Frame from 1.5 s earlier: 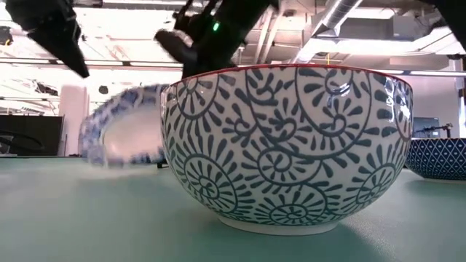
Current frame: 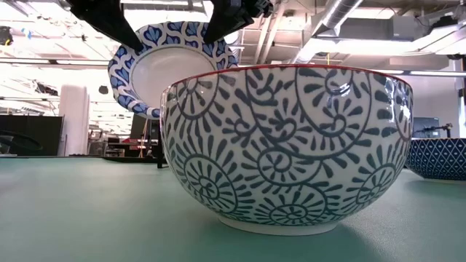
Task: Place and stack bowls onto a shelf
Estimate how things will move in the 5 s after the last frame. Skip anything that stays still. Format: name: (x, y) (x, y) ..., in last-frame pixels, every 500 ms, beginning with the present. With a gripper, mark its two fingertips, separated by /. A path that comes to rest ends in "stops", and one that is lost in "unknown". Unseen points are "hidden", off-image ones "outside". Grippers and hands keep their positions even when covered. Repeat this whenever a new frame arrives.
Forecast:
blue-patterned paper plate: (173, 71) (194, 62) (214, 52) hidden hidden hidden hidden hidden hidden hidden hidden
robot's left gripper: (145, 49)/(144, 48) (159, 51)/(159, 51) (189, 44)/(189, 44) (196, 86)/(196, 86) (202, 100)/(202, 100) (194, 105)/(198, 104) (183, 104)/(190, 103) (191, 71)/(196, 70) (161, 55)/(161, 49) (9, 50)/outside outside
robot's right gripper: (208, 41)/(209, 41) (228, 42)/(233, 42) (266, 49)/(279, 45) (275, 63)/(288, 57) (296, 96)/(310, 92) (309, 88)/(322, 88) (308, 88)/(321, 88) (299, 83)/(312, 85) (239, 70)/(252, 85) (150, 62)/(167, 86) (37, 76)/(68, 109)

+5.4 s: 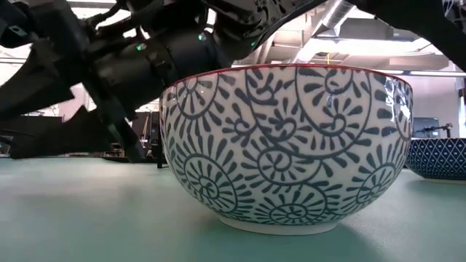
blue-patterned paper plate: hidden (0, 151) (0, 148) (58, 119) (74, 93) (118, 94) (163, 94) (207, 95) hidden hidden hidden
robot's left gripper: outside outside (7, 62)/outside (79, 35)/(69, 30) (88, 44)/(80, 39) (113, 51)/(113, 51) (176, 21)/(177, 21) (197, 66)/(197, 66) (198, 100)/(199, 99) (183, 102)/(191, 98) (174, 95)/(181, 94)
robot's right gripper: outside/(12, 154) outside/(3, 153) (22, 147)/(22, 147) (142, 95)/(142, 95) (157, 67)/(157, 67) (197, 61)/(205, 62) (256, 66)/(267, 66) (288, 49)/(297, 52) (297, 56)/(306, 59) (298, 58)/(307, 61) (318, 71)/(326, 71)

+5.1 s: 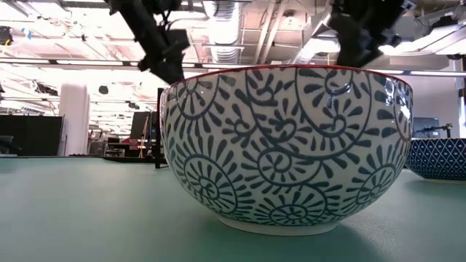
robot's left gripper: (178, 88)/(184, 87) (183, 53)/(188, 52) (170, 38)/(176, 38) (176, 34)/(180, 33) (162, 54)/(166, 57) (154, 60)/(158, 62) stops
robot's right gripper: (334, 77)/(343, 77) (352, 85)/(362, 83) (389, 91)/(400, 86) (385, 105)/(394, 102) (387, 132)/(395, 128) (386, 155)/(395, 152) (386, 155)/(395, 153) (386, 132)/(397, 133) (393, 149)/(403, 150) (386, 145)/(396, 147) (397, 141)/(408, 143)

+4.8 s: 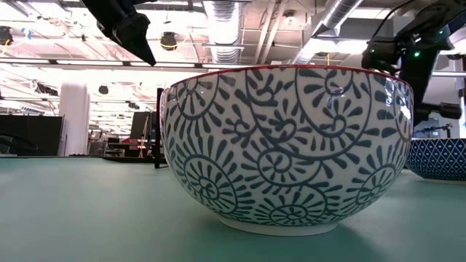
striped bowl: hidden hidden hidden hidden hidden (348, 72) (353, 62) (348, 53) (326, 49) (303, 52) (289, 57)
robot's left gripper: (152, 58)/(156, 62) (152, 58)/(156, 62) (152, 58)/(156, 62) (152, 58)/(156, 62) (162, 65)/(167, 68) (201, 87)/(206, 90) (230, 53)/(237, 52) (254, 16)/(259, 9) (294, 30)/(303, 25) (280, 43)/(288, 43) (278, 51)/(278, 51)
robot's right gripper: (390, 138)/(400, 141) (396, 149)/(407, 151) (397, 156)/(403, 158) (385, 144)/(387, 145) (363, 102)/(365, 103) (368, 75)/(370, 76) (373, 63)/(375, 64) (370, 52)/(371, 52) (339, 49)/(341, 49) (316, 41)/(317, 41) (307, 39)/(314, 37)

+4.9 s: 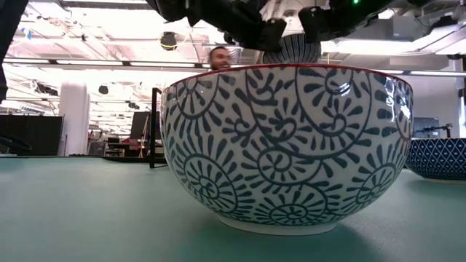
striped bowl: (291, 54) (280, 70) hidden hidden hidden hidden hidden hidden hidden hidden hidden
robot's left gripper: (279, 47)/(280, 47) (265, 62)/(265, 62) (271, 97)/(271, 97) (277, 115)/(278, 115) (275, 122)/(276, 122) (278, 124)/(279, 124) (273, 125)/(276, 125) (268, 107)/(271, 106) (267, 51)/(271, 50) (245, 55)/(247, 53) (233, 54)/(235, 50)
robot's right gripper: (307, 39)/(311, 38) (321, 30)/(340, 27) (322, 29)/(341, 26) (322, 28)/(341, 25) (322, 30)/(341, 27) (322, 30)/(341, 27) (322, 30)/(341, 26) (322, 17)/(339, 15) (308, 39)/(314, 52) (392, 97)/(401, 104) (422, 125)/(432, 123)

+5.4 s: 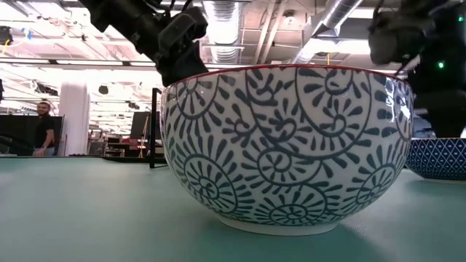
dark blue lattice bowl: (444, 159) (410, 153) hidden hidden hidden hidden hidden hidden hidden hidden hidden
robot's left gripper: (214, 94)/(217, 90) (219, 91)/(222, 86) (257, 87)/(261, 83) (279, 82)/(285, 79) (272, 94)/(277, 91) (266, 98)/(267, 98) (262, 105)/(262, 105) (271, 51)/(271, 51) (267, 88)/(267, 88) (266, 105)/(266, 105) (266, 109)/(267, 109)
robot's right gripper: (452, 154)/(456, 147) (443, 165)/(444, 162) (353, 113)/(354, 113) (319, 110)/(321, 110) (303, 92)/(305, 92) (297, 76)/(300, 76) (288, 57)/(290, 57) (308, 31)/(310, 31) (317, 28)/(318, 27) (312, 37)/(314, 36) (311, 37)/(313, 37)

